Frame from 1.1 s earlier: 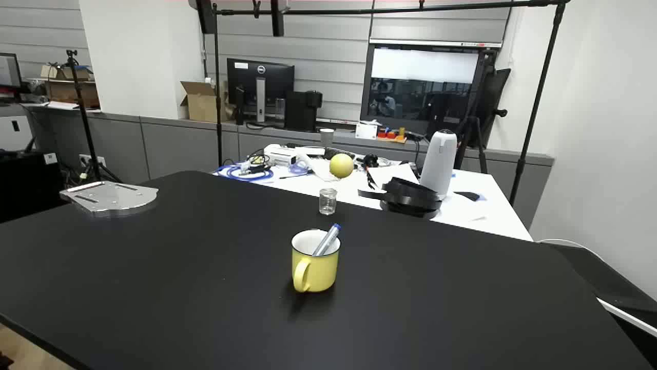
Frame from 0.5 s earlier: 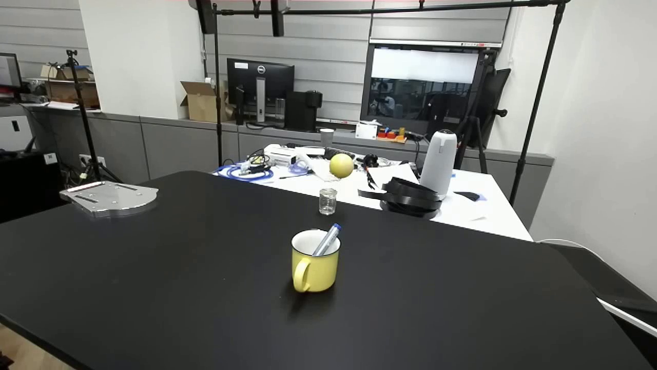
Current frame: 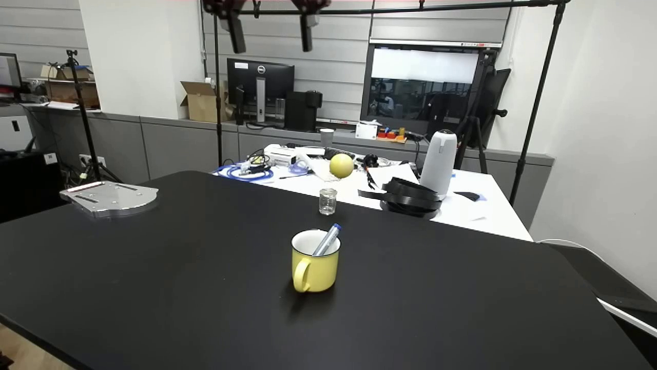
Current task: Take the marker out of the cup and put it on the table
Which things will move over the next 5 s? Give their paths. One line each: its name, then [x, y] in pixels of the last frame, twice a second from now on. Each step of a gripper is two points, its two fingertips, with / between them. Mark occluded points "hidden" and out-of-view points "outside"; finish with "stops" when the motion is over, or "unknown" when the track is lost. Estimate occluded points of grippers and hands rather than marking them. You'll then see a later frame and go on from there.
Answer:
grey marker with blue cap: [321, 248] [321, 248] [321, 248] [321, 248] [321, 248] [321, 248] [322, 248] [322, 248] [324, 245] [327, 223] [321, 195]
black two-finger robot gripper: [239, 51]/[307, 50] [311, 119]/[373, 113] [305, 136]/[366, 134] [307, 168]/[361, 171] [310, 200]/[355, 208] [314, 213]/[356, 224] [321, 220]/[351, 228] [329, 226]/[345, 230] [335, 225]/[343, 227] [338, 201]/[347, 203] [331, 171]/[341, 172]

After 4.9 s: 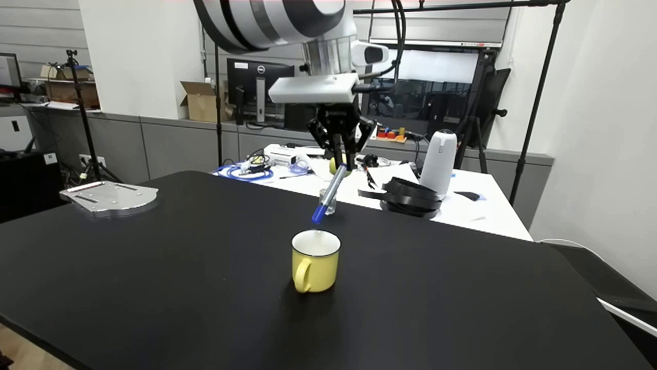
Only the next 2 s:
grey marker with blue cap: [330, 194] [296, 198] [262, 201] [252, 238] [255, 271]
black two-finger robot gripper: [340, 170]/[349, 171] [308, 175]/[318, 177] [277, 181]/[286, 183] [268, 214]/[278, 216] [261, 227]/[281, 234]

